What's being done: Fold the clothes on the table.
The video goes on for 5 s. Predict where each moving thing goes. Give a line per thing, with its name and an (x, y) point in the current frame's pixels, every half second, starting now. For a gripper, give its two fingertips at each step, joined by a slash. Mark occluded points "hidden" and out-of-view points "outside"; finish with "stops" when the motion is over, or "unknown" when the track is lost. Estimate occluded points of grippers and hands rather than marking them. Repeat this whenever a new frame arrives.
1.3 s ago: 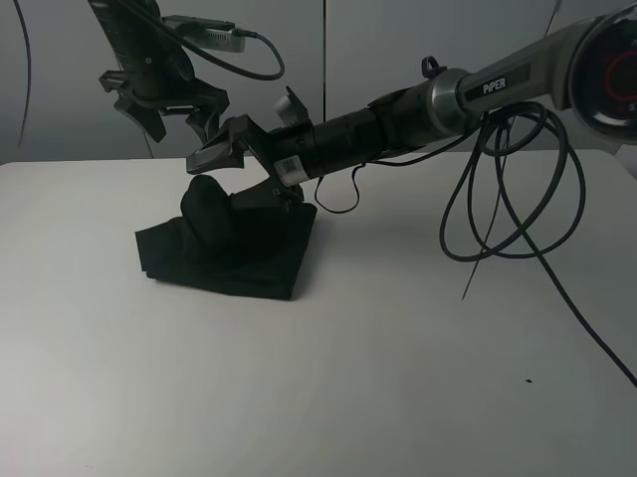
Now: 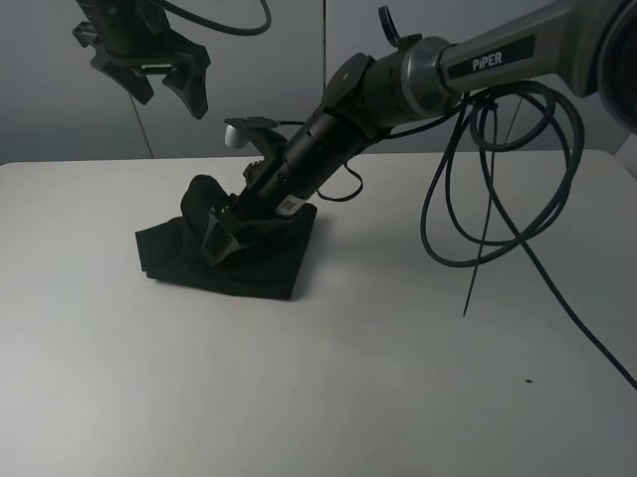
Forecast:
left gripper: (145, 103)/(199, 118) (80, 81)/(141, 96) (73, 79)/(135, 94) (69, 77)/(132, 95) (66, 77)/(130, 95) (65, 75)/(129, 94) (59, 67)/(124, 87) (53, 59)/(119, 79) (17, 39)/(86, 59) outside outside
right gripper: (203, 255)/(211, 264) (157, 237)/(165, 247) (130, 219)/(139, 231) (161, 239)/(171, 250) (186, 267)/(196, 277) (172, 265)/(182, 275) (182, 231)/(191, 241) (192, 196)/(201, 207) (311, 139)/(320, 153) (484, 128)/(496, 149) outside

